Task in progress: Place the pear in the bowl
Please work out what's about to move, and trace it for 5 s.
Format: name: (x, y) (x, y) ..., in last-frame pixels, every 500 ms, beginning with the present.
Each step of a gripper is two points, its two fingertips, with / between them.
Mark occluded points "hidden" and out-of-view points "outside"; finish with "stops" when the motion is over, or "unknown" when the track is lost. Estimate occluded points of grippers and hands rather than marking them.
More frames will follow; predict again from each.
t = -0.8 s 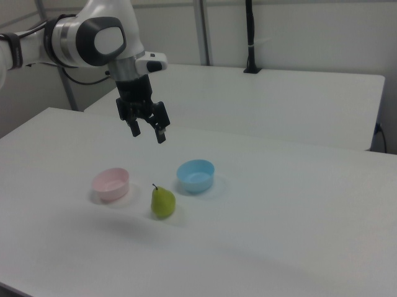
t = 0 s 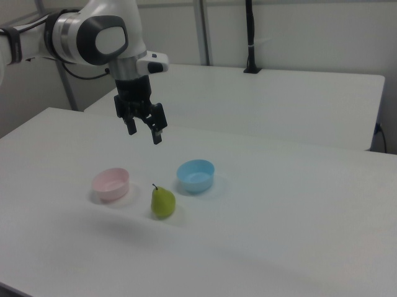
green pear: (163, 202) (163, 202) (162, 202) (161, 202) (159, 198) (154, 188) (133, 178) (112, 169) (109, 171) (111, 175) (112, 179)
gripper: (158, 142)/(135, 134) (158, 155)/(134, 148) (165, 186)/(140, 180) (168, 204)/(144, 201) (169, 206)/(150, 204) (170, 188)/(152, 186) (146, 157)/(128, 155) (117, 169)/(100, 169) (121, 177)/(99, 177) (125, 164)/(102, 163) (137, 146)/(114, 142)

